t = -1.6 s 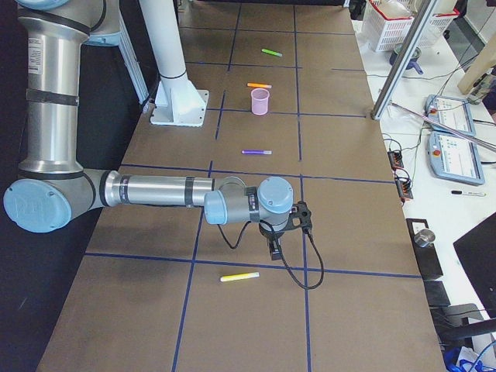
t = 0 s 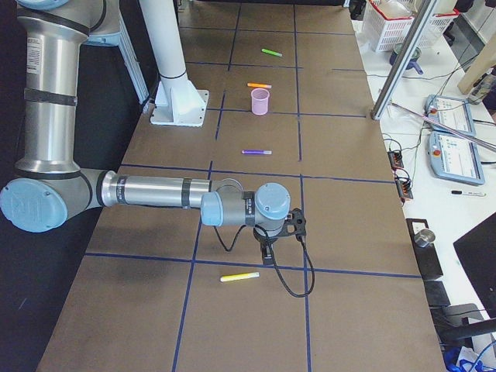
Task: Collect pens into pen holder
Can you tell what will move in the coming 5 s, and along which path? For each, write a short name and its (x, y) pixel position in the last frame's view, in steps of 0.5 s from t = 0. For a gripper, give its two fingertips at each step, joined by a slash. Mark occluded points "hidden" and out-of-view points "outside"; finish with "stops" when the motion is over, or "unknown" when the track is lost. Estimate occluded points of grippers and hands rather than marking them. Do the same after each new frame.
robot's left gripper: outside (279, 11)/(274, 16) (277, 27)/(271, 31) (278, 41)/(271, 46) (278, 48)/(271, 53) (277, 51)/(271, 55) (275, 53)/(271, 56) (275, 53)/(272, 56) (274, 54)/(272, 55) (274, 54)/(273, 55) (282, 52)/(281, 54)

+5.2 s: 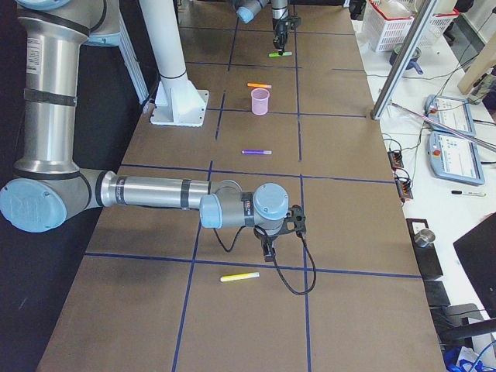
green pen: (281, 54) (274, 65) (268, 76) (266, 89) hidden hidden hidden hidden hidden hidden hidden
robot's left gripper: (282, 56)/(281, 57) (277, 67)/(276, 69) (269, 78)/(268, 79) (268, 85)/(267, 87) (269, 87)/(267, 90) (275, 77)/(271, 85) (281, 68)/(277, 76) stops
robot's right gripper: (263, 228)/(267, 254) (263, 228)/(267, 254) (263, 228)/(267, 254) (263, 227)/(267, 253) (263, 228)/(269, 254) (260, 231)/(264, 256) (251, 248)/(254, 272) (245, 261)/(247, 285) (244, 264)/(245, 285) stops

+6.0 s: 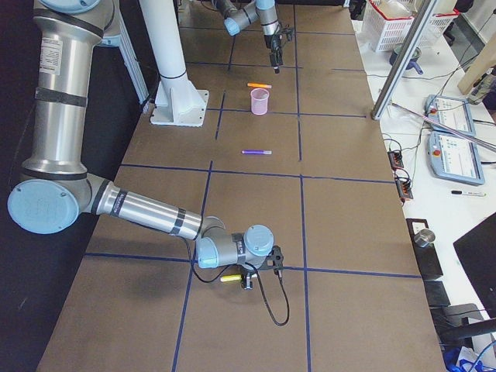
yellow pen: (239, 277) (250, 253) (261, 230) (272, 195) (279, 125) (271, 93) (265, 80) (264, 82) (264, 84) hidden hidden
robot's left gripper: (281, 67)/(277, 74) (281, 67)/(277, 74) (281, 67)/(277, 74) (280, 65)/(277, 72) (279, 63)/(275, 71) (278, 64)/(274, 73) (278, 65)/(274, 73) (277, 65)/(274, 73) (277, 65)/(273, 73) (277, 66)/(273, 74) (270, 69)/(266, 77)
robot's right gripper: (243, 270)/(243, 281) (242, 271)/(243, 279) (253, 253)/(254, 257) (279, 189)/(280, 193) (284, 122)/(285, 125) (273, 84)/(273, 87) (267, 78)/(267, 81) (267, 80)/(267, 83) (266, 82)/(266, 85) (265, 74)/(266, 86) (272, 68)/(273, 84)

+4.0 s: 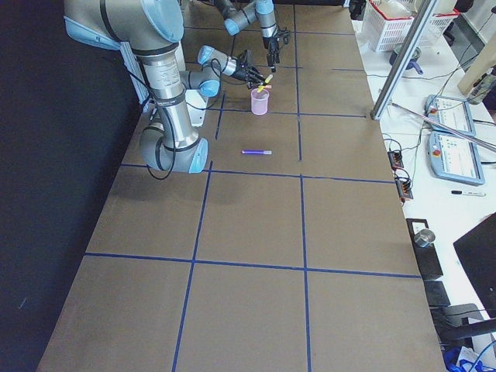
robot's left gripper: (277, 65)/(274, 73) (277, 65)/(273, 74) (271, 69)/(266, 77) (263, 75)/(258, 83) (263, 79)/(258, 88) (263, 83)/(260, 88) (262, 84)/(260, 89) (262, 85)/(260, 89) (262, 87)/(261, 88) (273, 78)/(273, 80) (280, 71)/(280, 72)
robot's right gripper: (266, 82)/(266, 85) (265, 75)/(266, 87) (271, 67)/(272, 83) (284, 82)/(285, 98) (290, 94)/(291, 111) (290, 102)/(291, 120) stops

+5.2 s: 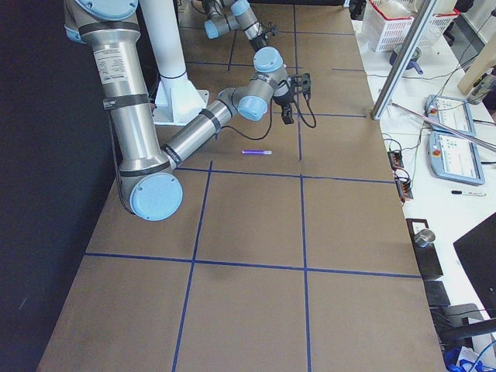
robot's left gripper: (277, 74)/(276, 75) (271, 83)/(270, 84) (270, 83)/(269, 85) (270, 81)/(268, 84) (276, 74)/(273, 78) (284, 62)/(282, 66) (284, 54)/(282, 57) stops
robot's right gripper: (291, 104)/(292, 122) (291, 104)/(292, 123) (292, 105)/(292, 123) (290, 105)/(290, 123) (280, 112)/(280, 129) (266, 128)/(266, 141) (262, 140)/(262, 153) (260, 142)/(260, 154) (258, 143)/(258, 153) (258, 145)/(258, 155) (258, 147)/(258, 156)

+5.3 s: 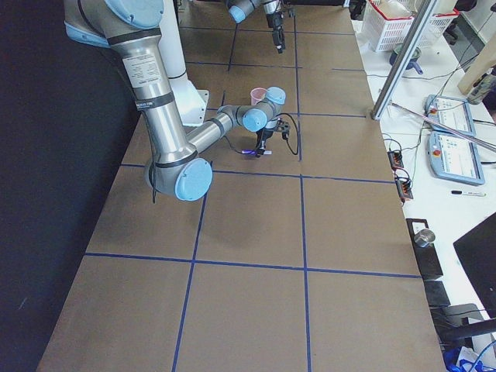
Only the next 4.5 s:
purple pen: (257, 152) (257, 151) (260, 134) (263, 108) (267, 83) (264, 86) (260, 94) hidden hidden hidden
robot's left gripper: (284, 51)/(281, 55) (284, 51)/(281, 55) (284, 51)/(281, 55) (284, 51)/(281, 55) (284, 51)/(281, 55) (284, 51)/(281, 55) (283, 51)/(281, 55) (283, 52)/(279, 57) (279, 47)/(273, 54) (283, 31)/(276, 38)
robot's right gripper: (257, 149)/(257, 156) (258, 151)/(257, 154) (259, 142)/(259, 145) (263, 108)/(263, 111) (268, 81)/(268, 83) (267, 80)/(267, 83) (266, 85)/(266, 89) (261, 73)/(261, 86) (266, 93)/(268, 109) (277, 132)/(281, 149)

